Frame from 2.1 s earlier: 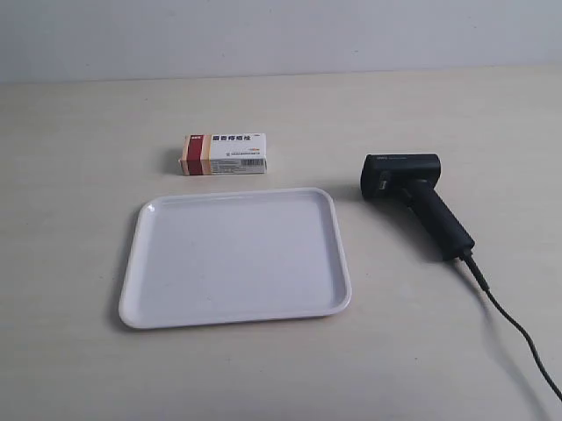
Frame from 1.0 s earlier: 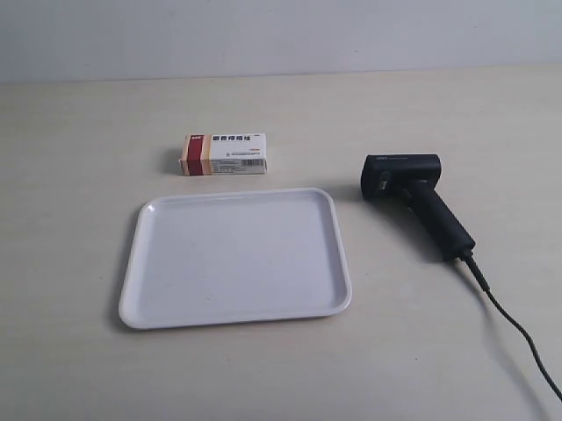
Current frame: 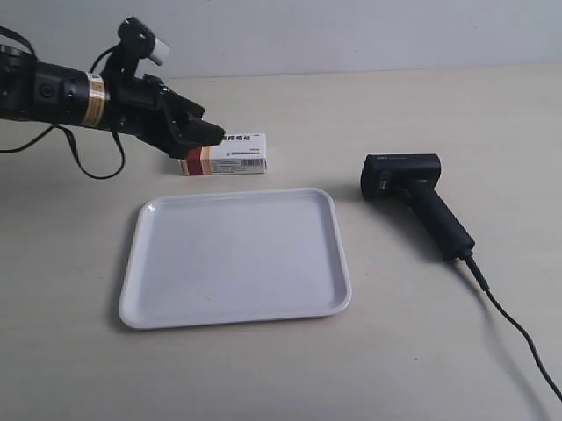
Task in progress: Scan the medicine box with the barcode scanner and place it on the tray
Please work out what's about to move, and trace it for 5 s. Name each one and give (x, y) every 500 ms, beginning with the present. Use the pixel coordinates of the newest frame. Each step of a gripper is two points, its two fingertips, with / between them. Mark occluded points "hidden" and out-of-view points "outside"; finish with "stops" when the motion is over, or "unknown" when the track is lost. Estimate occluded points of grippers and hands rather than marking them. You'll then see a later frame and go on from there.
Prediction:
white and red medicine box: (224, 154) (228, 153) (240, 132) (239, 125) (221, 181) (212, 217) (223, 213) (223, 213) (219, 224) (218, 231) (218, 232)
black barcode scanner: (418, 198) (418, 198) (418, 198) (418, 198) (418, 198) (413, 197) (436, 191) (444, 201) (429, 205) stops
robot's left gripper: (202, 114)/(224, 137) (213, 133)/(242, 173) (232, 118)/(244, 145) (236, 128)/(239, 174) (215, 174)/(218, 222) (209, 200)/(213, 243) (222, 196)/(225, 241) (226, 199)/(228, 242) (207, 212)/(220, 243) (216, 219)/(233, 278) (195, 129)/(222, 197)
robot's right gripper: outside outside outside (446, 160)/(495, 162) (388, 192)/(453, 178) (391, 200)/(429, 182) (412, 197)/(451, 172) (419, 207)/(459, 182) (403, 217)/(444, 203) (400, 211)/(448, 202) (408, 123)/(491, 119)

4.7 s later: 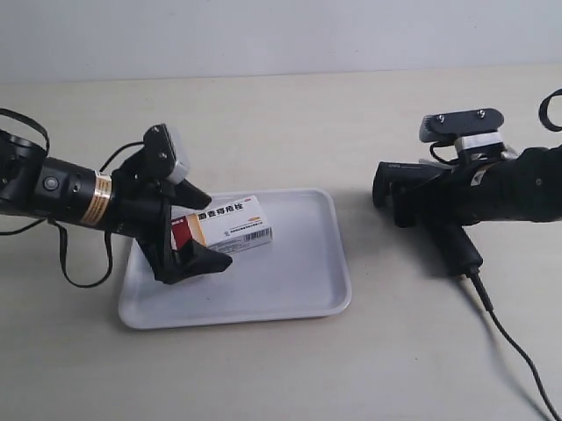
robot's left gripper: (210, 205)/(230, 265) (172, 65)/(200, 115) outside outside outside outside outside stops
robot's right gripper: (390, 202)/(460, 195) (466, 15)/(551, 16) outside outside outside outside outside outside outside outside outside

